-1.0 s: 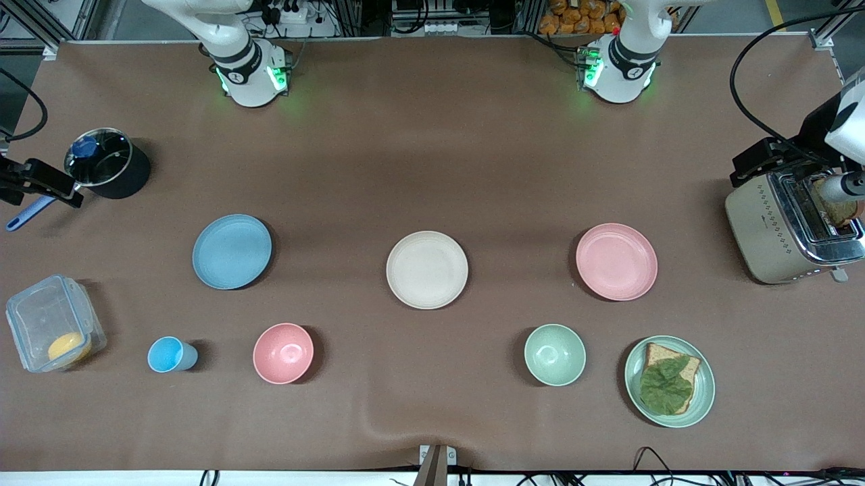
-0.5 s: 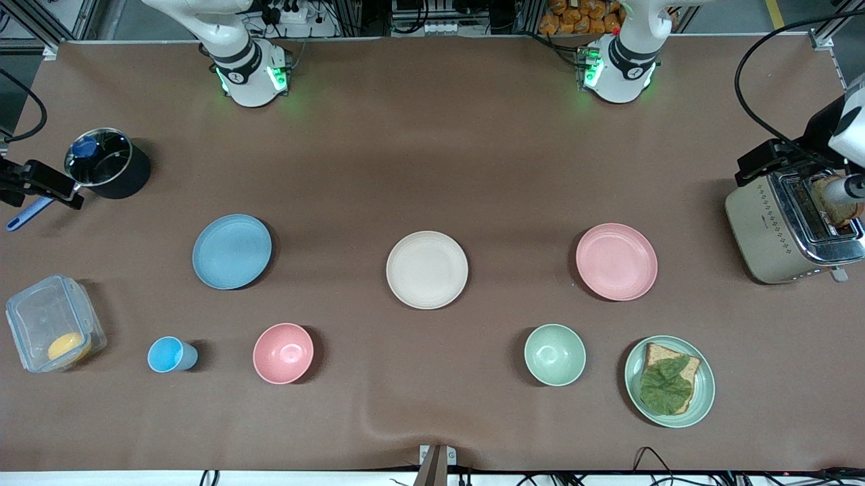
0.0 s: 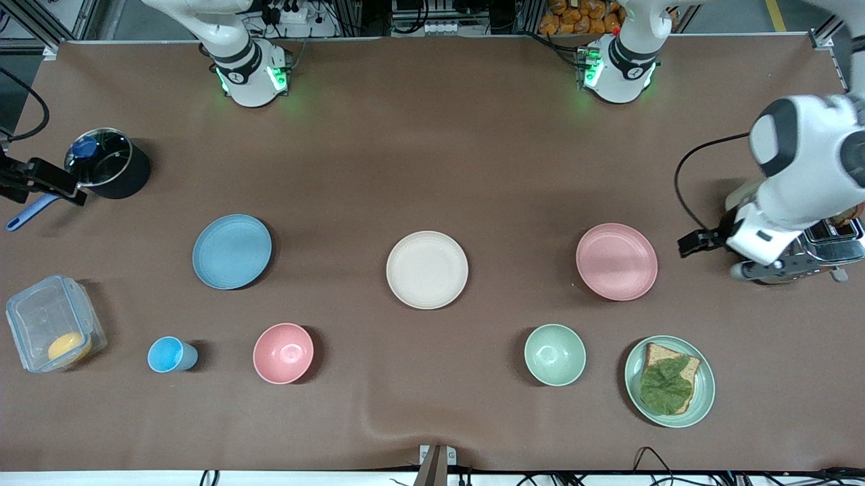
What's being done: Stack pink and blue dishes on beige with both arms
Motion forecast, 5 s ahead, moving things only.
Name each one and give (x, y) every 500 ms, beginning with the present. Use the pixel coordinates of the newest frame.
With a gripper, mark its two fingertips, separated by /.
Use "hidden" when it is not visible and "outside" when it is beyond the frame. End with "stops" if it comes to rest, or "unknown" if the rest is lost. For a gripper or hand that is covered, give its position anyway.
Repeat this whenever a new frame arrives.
pink plate: (616, 262) (616, 262) (612, 267) (607, 273) (578, 274) (507, 263) (444, 255) (431, 260) (428, 265) stops
blue plate: (231, 251) (231, 251) (231, 251) (231, 251) (231, 251) (231, 251) (231, 251) (233, 248) (236, 242) (240, 231) (276, 221)
robot's left gripper: (685, 253)/(726, 246) (647, 262)/(680, 256) (646, 261)/(667, 257) (656, 264)/(658, 264) (616, 270)/(618, 270) (507, 250)/(509, 250) (482, 247)/(484, 247) (469, 254)/(470, 253) (465, 257)/(467, 256) (484, 285)/(511, 279) (612, 279)/(659, 265)
robot's right gripper: (28, 199)/(82, 201) (38, 199)/(89, 202) (96, 253)/(140, 256) (118, 256)/(158, 259) (138, 262)/(175, 267) (169, 252)/(202, 256) (189, 241)/(213, 244) (199, 243)/(204, 244) (194, 234)/(196, 234) (192, 220)/(194, 221) (223, 216)/(224, 216)

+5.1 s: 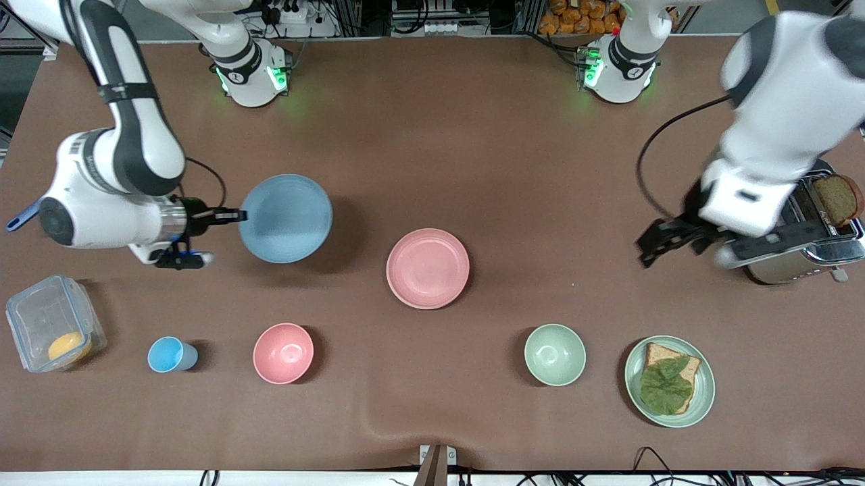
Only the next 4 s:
blue plate: (285, 219) (328, 218) (370, 218) (402, 224) (413, 241) (425, 259) (430, 266) stops
robot's left gripper: (643, 266)/(691, 253) (734, 218)/(784, 204) (745, 202)/(797, 188) (759, 189)/(813, 175) (751, 181)/(805, 168) (732, 177)/(787, 169) stops
robot's right gripper: (243, 215)/(245, 214) (312, 206)/(314, 206) (335, 204)/(336, 204) (366, 216)/(367, 216) (380, 237)/(381, 238) (397, 246)/(398, 246) (363, 251)/(386, 257) (236, 245)/(273, 244) (119, 218)/(165, 213)

